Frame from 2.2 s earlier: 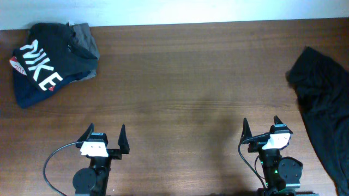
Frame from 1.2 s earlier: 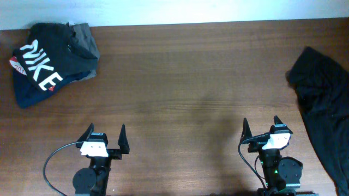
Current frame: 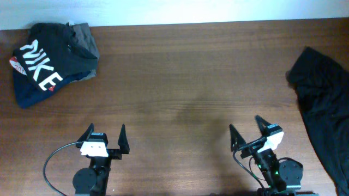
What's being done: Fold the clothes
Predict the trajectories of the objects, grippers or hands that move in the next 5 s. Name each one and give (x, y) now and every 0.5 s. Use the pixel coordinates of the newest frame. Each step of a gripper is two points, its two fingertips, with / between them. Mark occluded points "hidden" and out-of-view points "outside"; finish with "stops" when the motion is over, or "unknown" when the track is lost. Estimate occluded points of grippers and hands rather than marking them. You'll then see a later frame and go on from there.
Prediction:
black T-shirt: (329, 109) (329, 109) (329, 109) (329, 109) (329, 109) (329, 109) (322, 108) (306, 105) (274, 101) (248, 98) (248, 98)
robot's right gripper: (232, 125)/(256, 117) (235, 128)/(255, 112) (273, 74)/(304, 81) (297, 64)/(322, 76) (306, 78)/(326, 90) (299, 80)/(315, 89) (304, 84)/(304, 84) (255, 61)/(255, 61) (165, 82)/(170, 80) (204, 67)/(223, 67) (167, 94)/(186, 87)

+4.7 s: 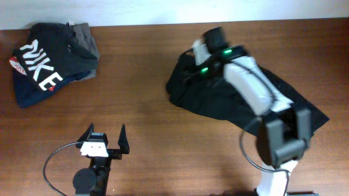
black T-shirt: (248, 98) (248, 98) (236, 100) (200, 107) (198, 108) (198, 108) (198, 108) (198, 107) (199, 107) (204, 102) (208, 95)
robot's right gripper: (179, 82)/(198, 79) (166, 94)/(183, 88) (157, 97)/(157, 97) (124, 116)/(127, 115) (169, 79)/(194, 75) (261, 82)/(286, 90) (261, 100)/(283, 111) (269, 104)/(269, 104) (264, 75)/(264, 75) (262, 54)/(263, 54) (265, 42)/(289, 52)

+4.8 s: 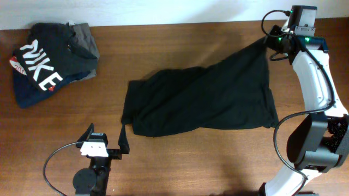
robot's left gripper: (92, 125)/(121, 125) (92, 125)/(121, 125) (92, 125)/(121, 125) (92, 125)/(121, 125) (92, 125)/(121, 125) (92, 125)/(121, 125) (93, 124)/(122, 125) (123, 123)/(146, 138) (128, 113)/(149, 124) (129, 140)/(151, 133) (136, 136)/(155, 127)
robot's right gripper: (272, 38)/(276, 39) (268, 63)/(294, 75) (265, 95)/(290, 109) (264, 108)/(283, 122) (266, 121)/(277, 131) (271, 124)/(271, 124) (286, 108)/(286, 108) (286, 105)/(286, 105) stops

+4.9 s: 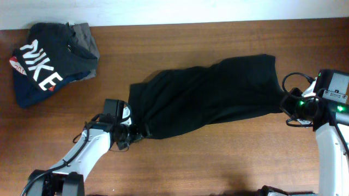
black T-shirt: (206, 95) (207, 94) (205, 95) (197, 99) (201, 100) stops
robot's left gripper: (134, 140)/(154, 130) (149, 130)/(150, 129) (135, 102)/(135, 102) (124, 82)/(137, 79) (130, 115)/(153, 109) (144, 120)/(165, 117) (150, 122)/(162, 119) (156, 120)/(156, 120) stops
robot's right gripper: (284, 104)/(285, 104) (284, 103)/(285, 104) (283, 96)/(283, 96) (281, 79)/(286, 84) (265, 84)/(281, 97) (264, 86)/(281, 100) (264, 85)/(281, 98) (253, 63)/(272, 71) (261, 69)/(278, 81) (258, 74)/(273, 86) (253, 71)/(267, 82)

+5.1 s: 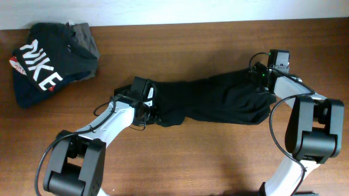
black T-shirt: (201, 100) (202, 99) (202, 98) (206, 101) (213, 112) (205, 63) (202, 43) (199, 82) (199, 78) (196, 85) (197, 74)
robot's left gripper: (157, 118)/(157, 118) (157, 118)/(157, 118) (153, 97)/(153, 97) (132, 91)/(132, 91) (110, 76)/(110, 76) (131, 0)/(131, 0) (94, 4)/(94, 4) (137, 73)/(137, 73) (130, 24)/(130, 24) (98, 58)/(98, 58) outside
robot's right gripper: (253, 72)/(268, 82) (261, 70)/(261, 70) (268, 62)/(268, 62) (289, 60)/(289, 60) (324, 69)/(324, 69) (294, 12)/(294, 12) (313, 25)/(313, 25) (269, 68)/(269, 68) (281, 27)/(281, 27) (306, 51)/(307, 51) outside

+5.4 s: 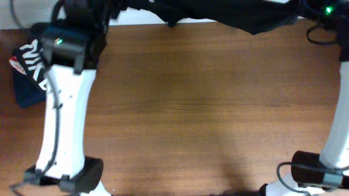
black T-shirt: (213, 10) (182, 84) (182, 86) (183, 87) (183, 87) (183, 87) (184, 88) (186, 89) (188, 93) stops
robot's left gripper: outside (133, 81)/(138, 81) (132, 102)/(159, 102) (136, 106)/(162, 106) stops
robot's right gripper: outside (241, 80)/(261, 84) (239, 89)/(262, 92) (231, 106)/(245, 110) (231, 100)/(244, 105) (232, 103)/(243, 108) (240, 108)/(240, 108) (257, 112)/(257, 112) (258, 126)/(284, 130) (237, 107)/(259, 109) (229, 120)/(249, 122)

